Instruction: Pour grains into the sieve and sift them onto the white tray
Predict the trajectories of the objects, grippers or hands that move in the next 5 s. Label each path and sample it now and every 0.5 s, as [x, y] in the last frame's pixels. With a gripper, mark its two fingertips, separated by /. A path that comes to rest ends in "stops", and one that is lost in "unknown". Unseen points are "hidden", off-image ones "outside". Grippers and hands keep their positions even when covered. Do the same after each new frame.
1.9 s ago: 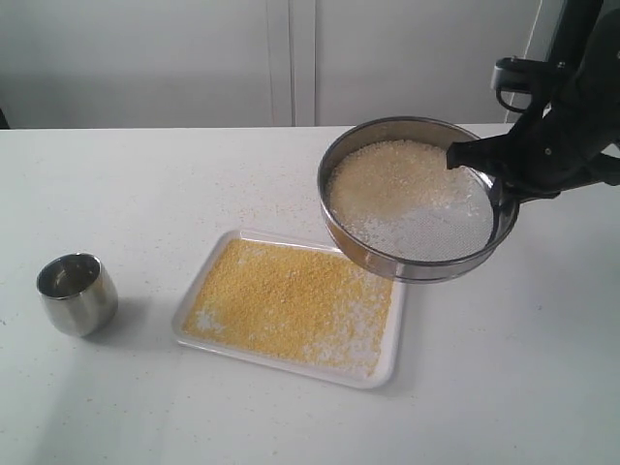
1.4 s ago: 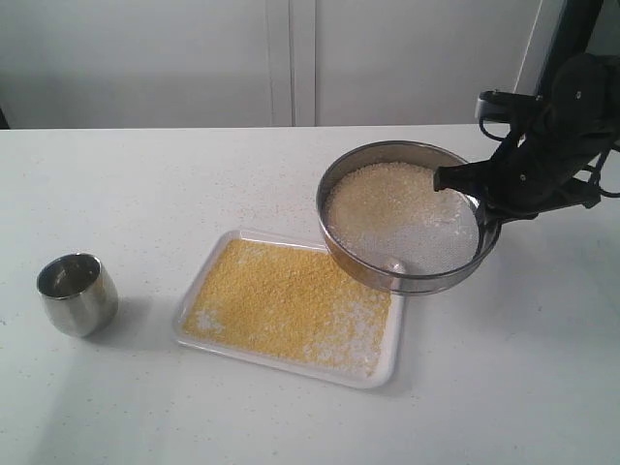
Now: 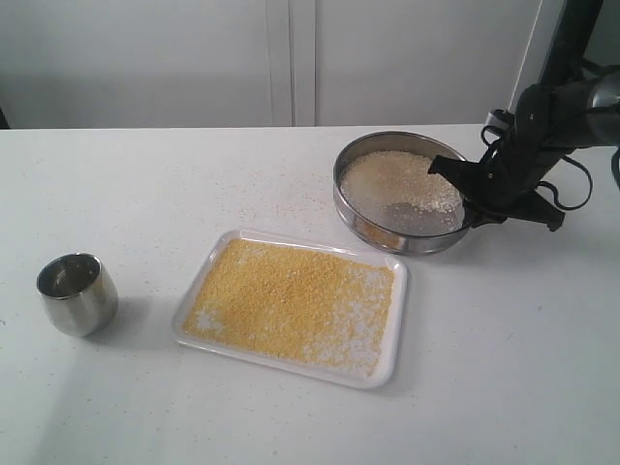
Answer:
robot's right gripper: [469, 219]/[472, 221] [469, 227]/[472, 229] [458, 219]/[481, 232] [460, 205]/[484, 219] [470, 179]/[496, 192] [477, 207]/[477, 207] [491, 233]/[491, 233] [536, 253]/[536, 253] [565, 236]/[565, 236] [617, 212]/[617, 212] outside

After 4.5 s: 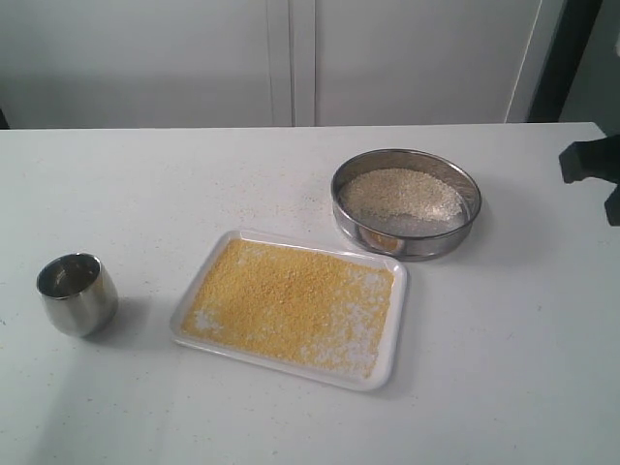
robot's right gripper: [617, 212]/[617, 212] outside outside outside outside outside outside stops

